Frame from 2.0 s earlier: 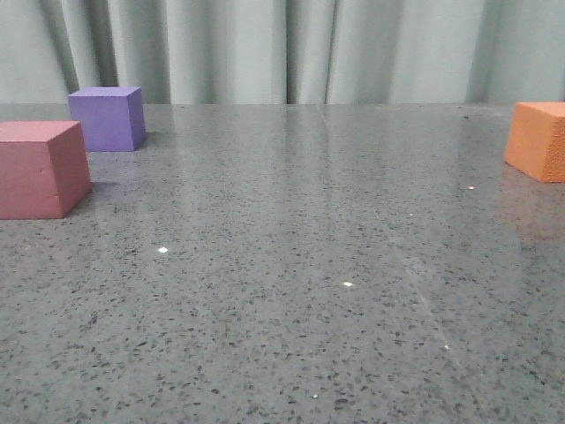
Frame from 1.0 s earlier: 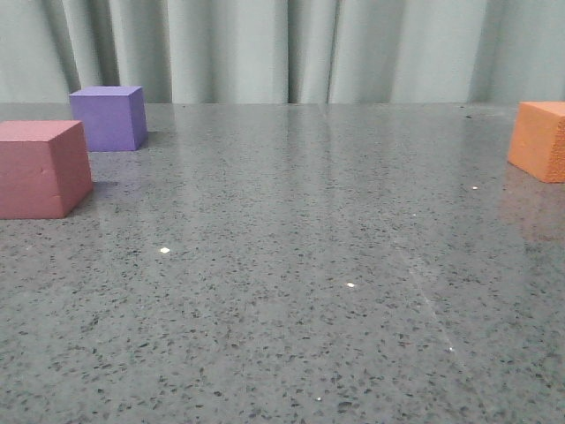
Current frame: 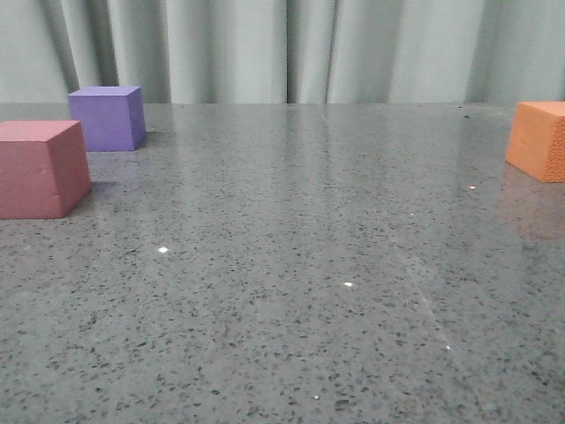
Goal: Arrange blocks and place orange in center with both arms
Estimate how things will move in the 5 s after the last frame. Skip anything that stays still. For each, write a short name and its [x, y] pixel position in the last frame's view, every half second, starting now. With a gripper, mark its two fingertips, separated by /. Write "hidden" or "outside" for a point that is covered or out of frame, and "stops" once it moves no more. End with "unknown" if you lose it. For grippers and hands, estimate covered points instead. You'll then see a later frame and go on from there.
orange block: [556, 141] [556, 141] [556, 141] [556, 141] [556, 141] [556, 141] [515, 98] [367, 72] [297, 99] [252, 138] [251, 138]
robot's right gripper: outside outside outside [548, 39]/outside [528, 98]/outside [530, 140]/outside [490, 98]/[541, 106] [327, 52]/[376, 67] [243, 91]/[293, 99] [230, 133]/[280, 140] [219, 133]/[285, 141]

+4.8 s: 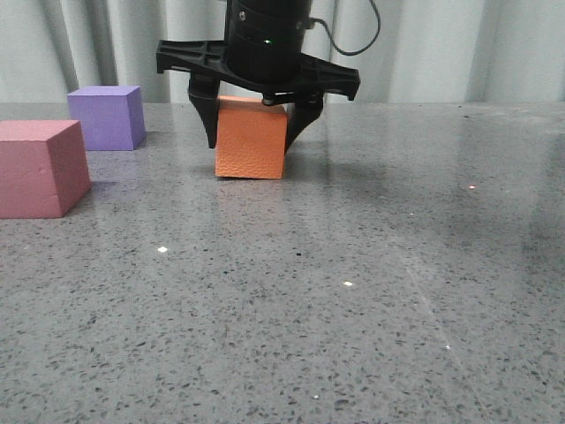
robot's right gripper: [227, 134]/[280, 141] [206, 56]/[276, 70] outside outside outside outside outside outside outside stops

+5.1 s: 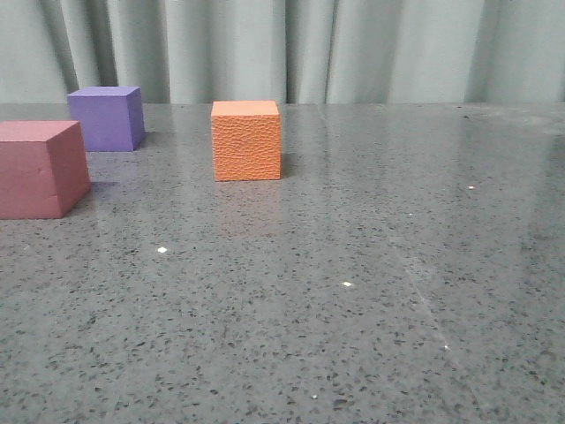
orange block: [246, 140] [246, 140] [246, 140] [246, 140] [246, 140] [246, 140] [246, 140] [246, 140] [246, 140] [243, 140] [240, 112]
robot's left gripper: outside outside outside outside outside outside [227, 28]/[294, 17] [215, 70]/[282, 61] [212, 103]/[278, 98] [217, 124]/[275, 121] [229, 105]/[270, 104]

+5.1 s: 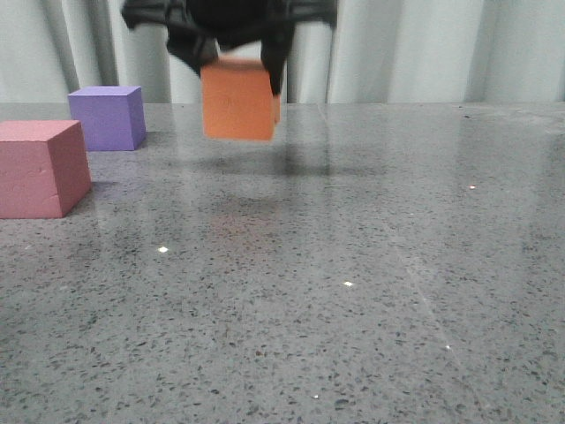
orange block: [240, 98] [133, 31] [53, 49] [71, 78] [79, 107] [74, 118] [80, 131] [86, 134] stops
robot's left gripper: [226, 77]/[268, 76] [118, 3]/[163, 5] [44, 29]/[90, 30] [63, 57]/[106, 57] [75, 93]/[116, 94] [68, 98]/[109, 99] [73, 116]/[113, 117] [79, 116]/[138, 117] [26, 19]/[94, 18] outside outside

